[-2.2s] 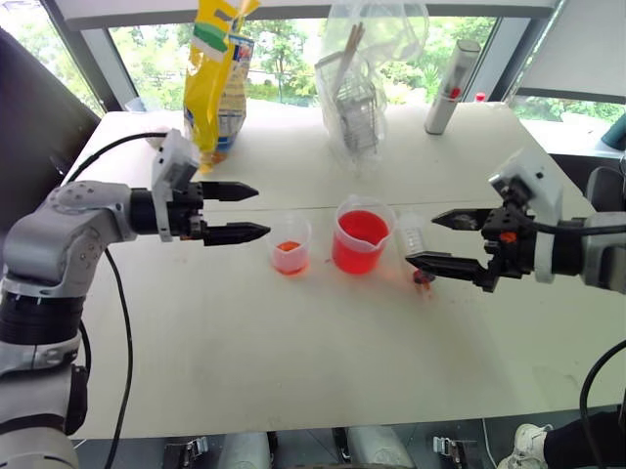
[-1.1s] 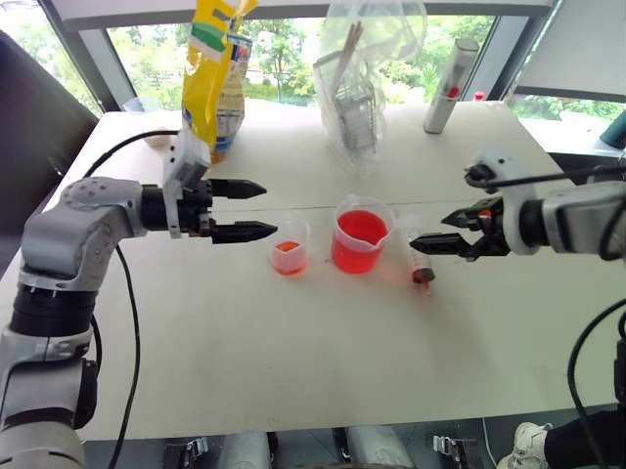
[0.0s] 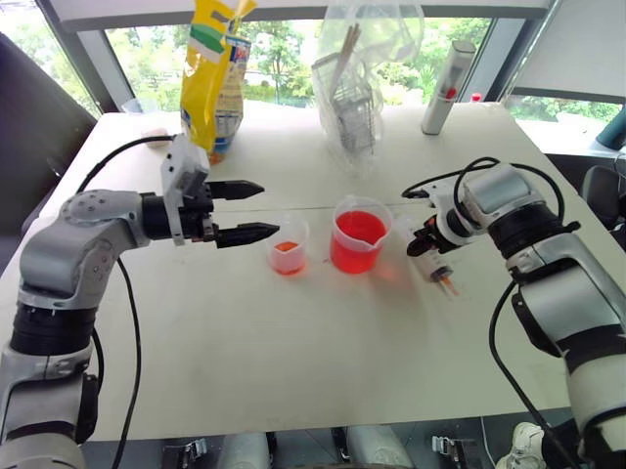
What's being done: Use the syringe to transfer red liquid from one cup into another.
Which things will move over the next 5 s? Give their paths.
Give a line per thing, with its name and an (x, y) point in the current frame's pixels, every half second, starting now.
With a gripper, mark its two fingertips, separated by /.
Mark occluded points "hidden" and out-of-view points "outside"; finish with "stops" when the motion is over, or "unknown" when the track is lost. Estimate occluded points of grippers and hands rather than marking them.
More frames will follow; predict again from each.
clear plastic syringe: (423, 250) (450, 168) (422, 129) (381, 164) (370, 180) stops
left gripper: (265, 190)/(281, 228) (285, 159)/(297, 198) (314, 126)/(322, 167) (347, 118)/(354, 161) (371, 120)/(379, 164) (375, 128)/(385, 154) (374, 129)/(386, 143) (376, 125)/(387, 139) (375, 124)/(387, 137) (374, 122)/(386, 135) (372, 104)/(384, 127)
right gripper: (407, 254)/(421, 234) (431, 178)/(452, 163) (398, 139)/(429, 128) (359, 169)/(390, 160) (349, 187)/(378, 177) (348, 191)/(377, 181) stops

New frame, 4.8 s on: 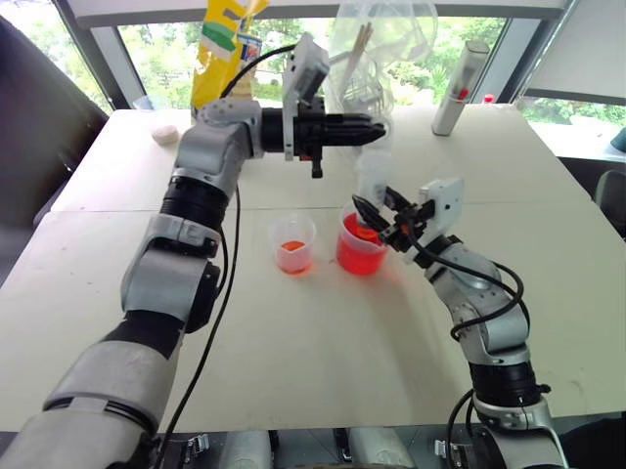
clear plastic syringe: (374, 177) (366, 162) (360, 124) (326, 117) (293, 159) (289, 175) (288, 176) (287, 179) (286, 182) stops
left gripper: (374, 119)/(386, 132) (348, 97)/(362, 128) (292, 98)/(310, 136) (264, 99)/(285, 139) (255, 94)/(277, 132) (271, 53)/(289, 94) (279, 110)/(292, 149) (277, 121)/(289, 145) (275, 129)/(287, 148) (274, 138)/(286, 151) (273, 134)/(284, 151)
right gripper: (352, 194)/(380, 184) (343, 184)/(373, 171) (334, 154)/(368, 136) (300, 149)/(335, 130) (274, 184)/(301, 167) (272, 197)/(297, 180) (271, 199)/(296, 182) stops

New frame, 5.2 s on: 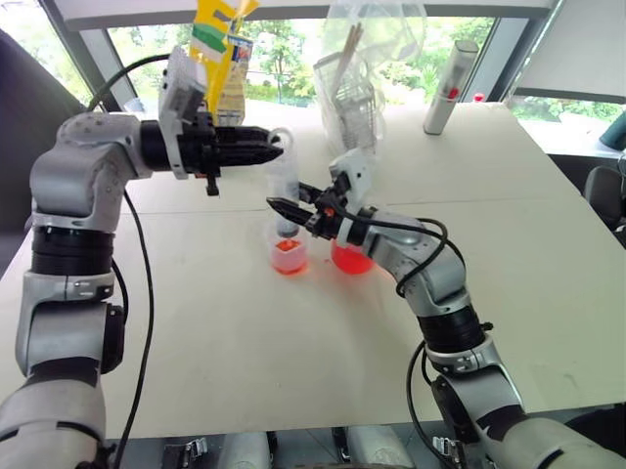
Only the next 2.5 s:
clear plastic syringe: (284, 184) (279, 156) (366, 65) (407, 133) (429, 245) (429, 248)
left gripper: (273, 133)/(284, 151) (244, 137)/(259, 173) (257, 164)/(270, 201) (271, 175)/(283, 214) (283, 182)/(294, 223) (282, 186)/(291, 227)
right gripper: (266, 199)/(291, 182) (256, 174)/(286, 155) (341, 77)/(367, 66) (385, 139)/(407, 126) (412, 246)/(430, 227) (423, 222)/(460, 208)

